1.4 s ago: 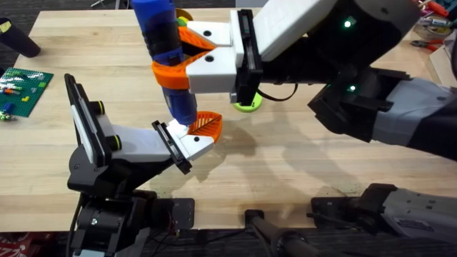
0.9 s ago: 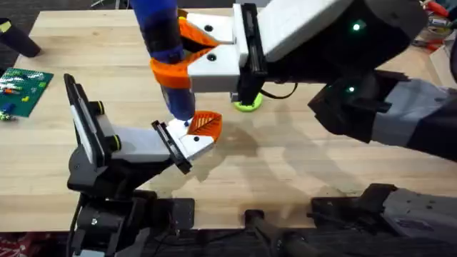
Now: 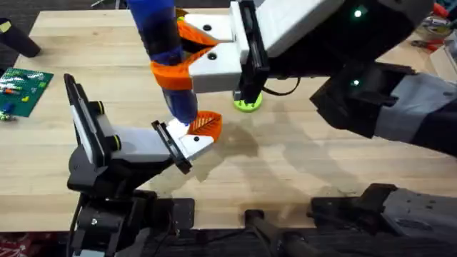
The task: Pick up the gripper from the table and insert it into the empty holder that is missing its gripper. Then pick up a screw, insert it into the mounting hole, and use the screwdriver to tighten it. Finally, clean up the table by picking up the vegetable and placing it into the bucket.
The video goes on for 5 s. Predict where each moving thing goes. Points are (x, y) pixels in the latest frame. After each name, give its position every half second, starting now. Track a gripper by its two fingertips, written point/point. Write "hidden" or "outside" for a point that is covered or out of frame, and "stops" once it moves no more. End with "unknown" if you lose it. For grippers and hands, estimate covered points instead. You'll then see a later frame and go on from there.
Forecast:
blue electric screwdriver: (164, 50) (159, 49) (157, 50) (156, 53) (155, 55) (154, 57) (151, 58) (148, 59) (147, 58) (148, 57) (151, 54)
right gripper: (151, 65)/(155, 29) (146, 62)/(150, 26) (143, 63)/(148, 27) (143, 65)/(147, 30) (143, 67)/(147, 33) (142, 70)/(146, 35) (140, 73)/(142, 37) (138, 76)/(139, 39) (137, 75)/(138, 39) (138, 74)/(139, 38) (139, 71)/(141, 35)

